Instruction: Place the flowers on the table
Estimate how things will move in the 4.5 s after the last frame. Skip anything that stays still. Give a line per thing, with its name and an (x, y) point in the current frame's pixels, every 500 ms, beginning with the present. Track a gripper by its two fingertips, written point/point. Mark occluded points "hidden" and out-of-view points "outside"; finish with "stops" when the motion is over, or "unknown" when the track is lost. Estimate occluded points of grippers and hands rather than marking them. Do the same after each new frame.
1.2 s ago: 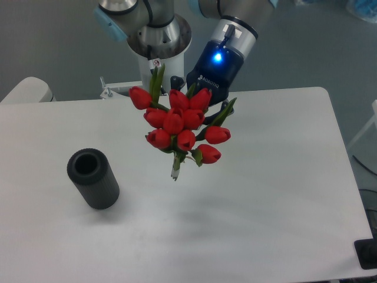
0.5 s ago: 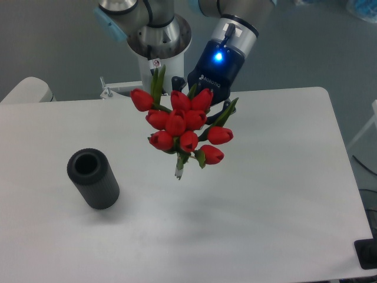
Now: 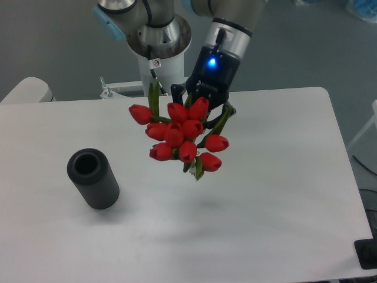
bouquet of red tulips: (181, 134) (173, 143) (187, 157) (200, 166) (213, 179) (212, 192) (213, 203) (215, 210) (217, 213) (217, 213)
gripper: (192, 145)/(182, 140) (184, 146)/(176, 143) (204, 152)/(197, 149) (214, 154)/(207, 152) (222, 164)/(215, 163) (218, 178)/(213, 177) (218, 188)/(213, 187) (223, 200)/(214, 198) (245, 206)/(211, 200) (270, 188)/(235, 173)

